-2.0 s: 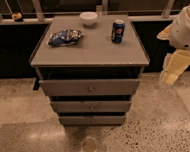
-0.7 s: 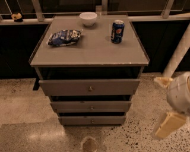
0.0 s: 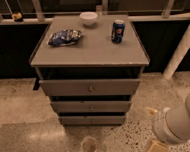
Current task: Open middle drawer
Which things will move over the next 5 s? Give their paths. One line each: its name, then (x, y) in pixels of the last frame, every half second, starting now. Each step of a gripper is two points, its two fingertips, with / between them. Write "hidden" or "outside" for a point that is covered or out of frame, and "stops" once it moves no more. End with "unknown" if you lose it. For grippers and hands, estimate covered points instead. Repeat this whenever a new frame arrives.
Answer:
robot gripper: (146, 108)/(146, 151) (141, 115)/(138, 151) (138, 118)/(134, 151) (137, 118)/(132, 151) (135, 119)/(130, 151) (129, 120)/(126, 151) (123, 121)/(123, 151) (119, 112)/(116, 143) (118, 105)/(114, 134) (118, 101)/(113, 130) (118, 99)/(113, 128)

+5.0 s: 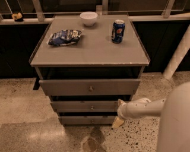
robot gripper: (118, 99)/(113, 128) (118, 98)/(112, 125) (117, 98)/(111, 124) (117, 98)/(110, 124) (117, 98)/(110, 121) (117, 98)/(111, 115) (117, 98)/(112, 111) (117, 99)/(113, 111) (117, 99)/(113, 111) (116, 101)/(113, 108) (117, 103)/(115, 109)

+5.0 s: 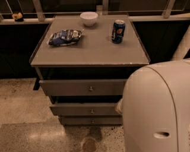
robot gripper: (117, 103)/(115, 109) (121, 108)/(119, 114) (122, 110)/(120, 116) (122, 109)/(120, 120) (122, 106)/(119, 126) (123, 105)/(118, 129) (122, 106)/(118, 126) (122, 106)/(118, 127) (122, 105)/(117, 129) (121, 104)/(116, 131) (118, 104)/(114, 131)

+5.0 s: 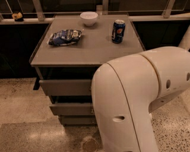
robot gripper: (118, 104)/(114, 131) (119, 104)/(114, 131) (120, 105)/(114, 132) (116, 104)/(112, 132) (114, 103)/(110, 132) (111, 103)/(108, 132) (110, 103)/(107, 131) (106, 98)/(104, 125) (105, 100)/(103, 120) (104, 102)/(102, 115) (104, 102)/(102, 113)

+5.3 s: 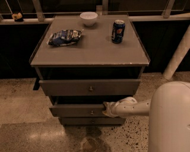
gray drawer with metal knob: (91, 108) (91, 109) (91, 109) (91, 110) (91, 110) (91, 110) (91, 111) stops
robot gripper: (104, 102)/(102, 112) (104, 103)/(103, 113) (104, 104)/(103, 114) (104, 105)/(103, 115) (104, 105)/(103, 115) (104, 105)/(103, 115) (104, 106)/(104, 116) (105, 107)/(104, 117) (104, 107)/(104, 117) stops

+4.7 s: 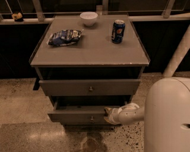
robot gripper: (105, 108)/(104, 118) (105, 108)/(104, 118) (105, 108)/(104, 118) (105, 109)/(104, 119) (105, 109)/(104, 120) (105, 109)/(104, 120) (105, 110)/(104, 120) (106, 110)/(105, 121) (106, 111)/(105, 121) stops

